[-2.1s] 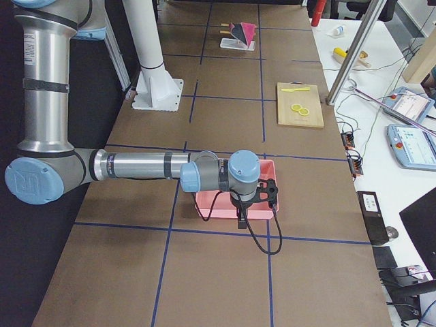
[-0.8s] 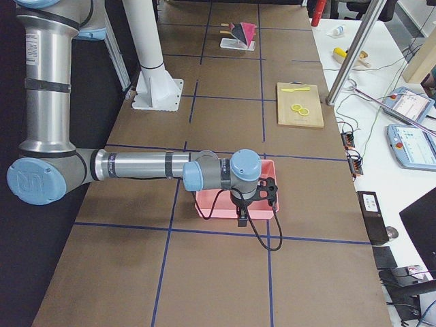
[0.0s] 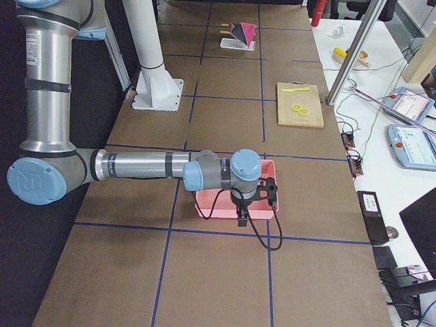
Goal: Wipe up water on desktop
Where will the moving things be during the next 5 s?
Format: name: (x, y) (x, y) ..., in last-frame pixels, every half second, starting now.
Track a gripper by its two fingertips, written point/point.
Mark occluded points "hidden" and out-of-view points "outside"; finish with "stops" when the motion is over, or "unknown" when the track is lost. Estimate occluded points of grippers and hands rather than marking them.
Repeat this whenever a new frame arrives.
pink and grey cloth: (243, 33) (243, 33) (243, 33) (243, 33) (243, 33) (244, 33) (245, 35) (246, 38) (247, 43) (246, 59) (246, 75)
robot's left gripper: (249, 1)/(246, 6) (250, 10)/(249, 15) (250, 18)/(250, 24) (248, 22)/(248, 27) (248, 25)/(248, 28) (248, 26)/(248, 26) (249, 23)/(249, 23) (252, 24)/(252, 24) (247, 40)/(247, 40) (245, 58)/(245, 58) (246, 70)/(247, 70)
robot's right gripper: (240, 198)/(241, 222) (240, 198)/(242, 221) (240, 197)/(242, 220) (240, 197)/(242, 221) (240, 198)/(242, 221) (240, 197)/(242, 220) (241, 196)/(243, 219) (241, 184)/(245, 206) (245, 156)/(249, 176) (247, 118)/(252, 136) (240, 92)/(246, 107)

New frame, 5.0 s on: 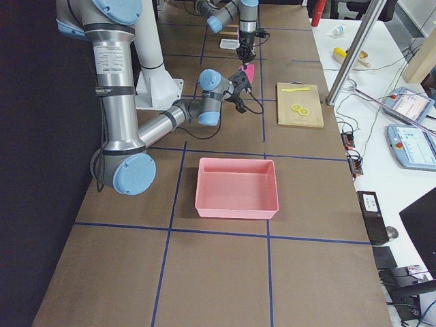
pink and grey cloth: (246, 76) (245, 80) (243, 84) (239, 86) (233, 87) (227, 89) (227, 90) (227, 90) (227, 92) (225, 102) (223, 112)
robot's left gripper: (246, 70)/(247, 71) (248, 74)/(249, 74) (245, 75)/(246, 75) (239, 78)/(239, 78) (233, 80)/(233, 80) (231, 80)/(231, 80) (231, 80)/(231, 80) (230, 79)/(232, 80) (231, 74)/(239, 78) (243, 58)/(253, 60) (243, 50)/(250, 52)
robot's right gripper: (240, 91)/(246, 106) (232, 84)/(240, 97) (228, 82)/(236, 93) (227, 81)/(236, 90) (227, 81)/(236, 90) (227, 81)/(235, 90) (231, 85)/(233, 88) (231, 87)/(232, 88) (230, 88)/(231, 89) (229, 95)/(229, 95) (227, 112)/(227, 113)

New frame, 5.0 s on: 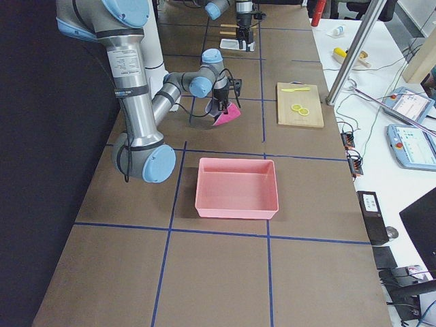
pink and grey cloth: (223, 112) (224, 109) (226, 106) (225, 114) (222, 125) (221, 130) (223, 116) (225, 102) (224, 113) (224, 125) (224, 119)
robot's left gripper: (243, 50)/(250, 52) (244, 50)/(250, 52) (246, 48)/(252, 50) (246, 47)/(252, 49) (249, 44)/(255, 47) (254, 38)/(260, 41) (258, 28)/(262, 32) (257, 25)/(261, 29) stops
robot's right gripper: (227, 113)/(227, 114) (223, 121)/(223, 121) (227, 111)/(227, 111) (230, 104)/(230, 104) (225, 122)/(224, 123) (223, 136)/(223, 136) (224, 120)/(224, 121) (227, 104)/(227, 105) (227, 111)/(227, 111) (226, 126)/(226, 126) (224, 138)/(224, 138)

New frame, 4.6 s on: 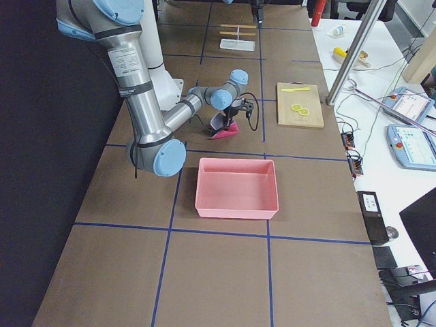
pink and grey cloth: (223, 127) (224, 116) (224, 105) (225, 96) (228, 99) (229, 136) (230, 160) (232, 183) (231, 192) stops
robot's left gripper: (258, 24)/(261, 28) (258, 24)/(261, 28) (258, 23)/(262, 27) (258, 22)/(262, 27) (257, 22)/(261, 26) (257, 22)/(261, 26) (257, 22)/(261, 26) (257, 22)/(261, 26) (257, 22)/(261, 26) (255, 20)/(256, 26) (259, 5)/(258, 12)
robot's right gripper: (226, 129)/(226, 130) (223, 136)/(223, 137) (225, 114)/(225, 115) (229, 95)/(229, 95) (231, 99)/(231, 100) (233, 135)/(233, 136) (232, 166)/(232, 167) (235, 174)/(235, 179) (237, 168)/(236, 186) (237, 168)/(237, 187) (241, 174)/(241, 194)

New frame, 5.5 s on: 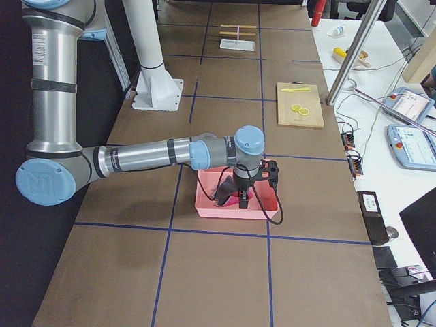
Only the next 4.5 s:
robot's left gripper: outside/(257, 0) outside outside outside stops
robot's right gripper: (242, 185)/(242, 206) (240, 191)/(240, 214) (238, 194)/(238, 217) (237, 196)/(236, 219) (236, 196)/(235, 219) (236, 196)/(235, 220) (241, 193)/(241, 216) stops

